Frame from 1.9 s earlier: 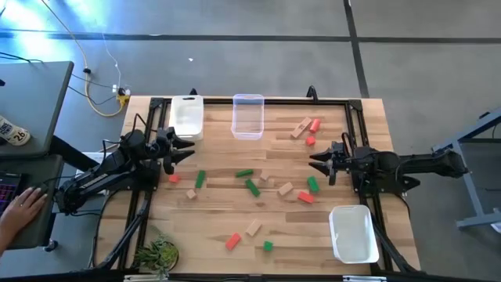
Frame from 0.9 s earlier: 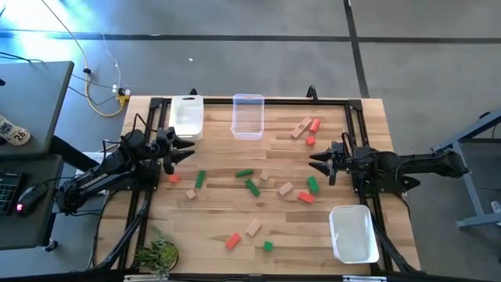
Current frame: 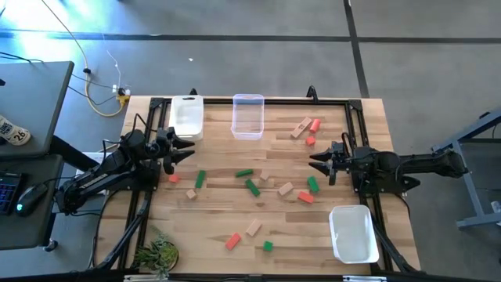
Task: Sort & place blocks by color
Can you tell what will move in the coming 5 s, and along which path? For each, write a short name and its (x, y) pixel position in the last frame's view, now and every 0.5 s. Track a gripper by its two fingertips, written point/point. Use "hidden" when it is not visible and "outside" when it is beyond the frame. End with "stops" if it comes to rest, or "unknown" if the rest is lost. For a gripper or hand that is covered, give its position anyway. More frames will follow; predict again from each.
robot's right gripper: (309, 163)/(309, 157) (309, 163)/(309, 157) (309, 163)/(309, 157) (309, 163)/(309, 157) (309, 162)/(309, 158) (310, 156)/(310, 154) (319, 145)/(316, 143) (309, 152)/(310, 150) (305, 172)/(310, 171) (309, 182)/(315, 181) (310, 184)/(317, 182)

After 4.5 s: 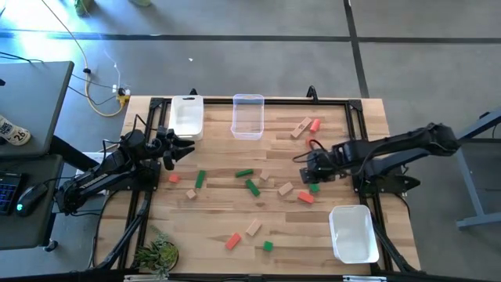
robot's left gripper: (195, 144)/(195, 149) (195, 144)/(195, 149) (195, 144)/(195, 149) (195, 144)/(195, 149) (195, 144)/(195, 149) (194, 139)/(193, 144) (188, 132)/(186, 136) (185, 125)/(182, 130) (198, 128)/(197, 132) (208, 148)/(209, 152) (208, 172)/(210, 176)
robot's right gripper: (309, 182)/(315, 181) (310, 184)/(317, 182) (311, 187)/(318, 186) (310, 190)/(314, 189) (309, 195)/(313, 195) (318, 208)/(321, 207) (337, 229)/(339, 226) (348, 227)/(351, 224) (347, 230)/(351, 227) (348, 232)/(352, 228) (344, 232)/(350, 226)

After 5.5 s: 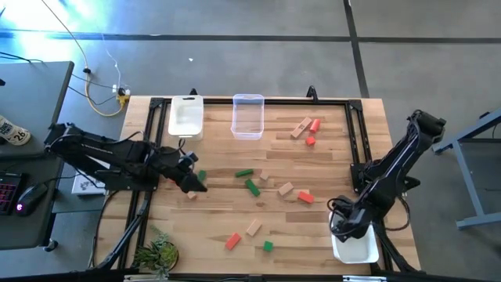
robot's left gripper: (205, 189)/(207, 191) (204, 191)/(206, 194) (195, 175)/(198, 180) (195, 177)/(200, 183) (189, 178)/(195, 184) (185, 181)/(192, 187) (186, 182)/(192, 188) (188, 191)/(194, 198) (188, 188)/(194, 194) (189, 193)/(194, 199) (189, 193)/(195, 200)
robot's right gripper: (341, 234)/(347, 229) (329, 218)/(333, 214) (321, 202)/(325, 198) (318, 197)/(322, 193) (316, 193)/(320, 189) stops

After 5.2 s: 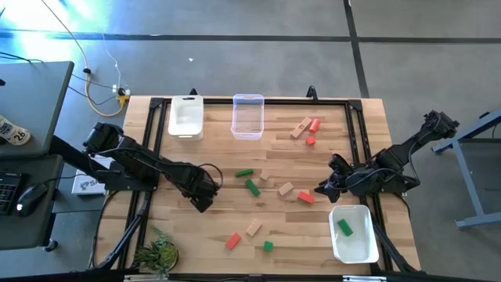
robot's left gripper: (191, 192)/(196, 198) (191, 190)/(197, 196) (192, 190)/(196, 194) (198, 185)/(201, 189) (198, 149)/(202, 153) (186, 124)/(191, 127) (183, 123)/(187, 125) (179, 121)/(187, 125) (182, 120)/(191, 124) (185, 115)/(194, 119) (185, 115)/(195, 119)
robot's right gripper: (315, 190)/(319, 186) (314, 189)/(318, 185) (314, 188)/(318, 183) (310, 183)/(313, 179) (300, 161)/(303, 156) (297, 138)/(301, 134) (301, 117)/(307, 115) (305, 120)/(312, 120) (304, 130)/(311, 131) (306, 138)/(313, 137) (306, 141)/(314, 140)

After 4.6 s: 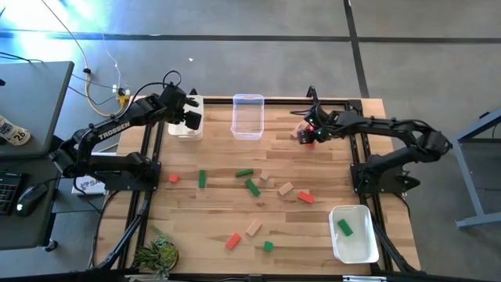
small red cube: (310, 141) (310, 141) hidden hidden (261, 94) (253, 107) (249, 118) (246, 122) (240, 127) stops
robot's left gripper: (185, 115)/(194, 119) (185, 115)/(195, 119) (186, 114)/(195, 118) (186, 114)/(195, 117) (192, 108)/(201, 111) (198, 114)/(205, 117) (205, 124)/(212, 127) (213, 135)/(218, 141) (211, 149)/(217, 155) (203, 159)/(211, 162) (200, 168)/(210, 170)
robot's right gripper: (306, 139)/(314, 137) (306, 142)/(314, 140) (305, 145)/(309, 144) (283, 122)/(286, 122) (271, 95)/(273, 93) (249, 112)/(251, 109) (247, 125)/(250, 123) (245, 126)/(252, 121) (248, 111)/(256, 105) (251, 89)/(260, 83) (256, 84)/(263, 77)

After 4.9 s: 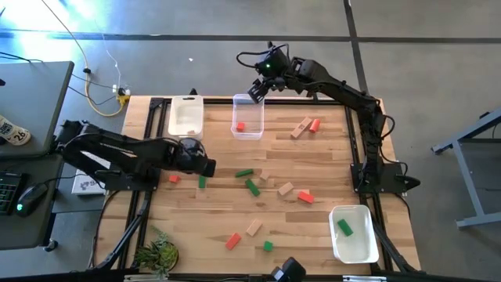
long green block: (202, 179) hidden hidden hidden hidden hidden (224, 167) (229, 160) (230, 150) (229, 144) (229, 144)
robot's left gripper: (200, 165)/(210, 167) (198, 177)/(209, 178) (195, 180)/(206, 181) (196, 182)/(204, 184) (201, 181)/(204, 183) (209, 172)/(212, 175) (221, 170)/(222, 173) (226, 158)/(227, 162) (228, 145)/(229, 149) stops
robot's right gripper: (255, 84)/(263, 77) (256, 84)/(264, 76) (256, 84)/(264, 76) (256, 84)/(264, 76) (255, 90)/(263, 84) (243, 115)/(250, 110) (234, 143)/(241, 137) (233, 151)/(240, 146) (233, 146)/(241, 142) (231, 143)/(240, 138) (232, 142)/(236, 140)

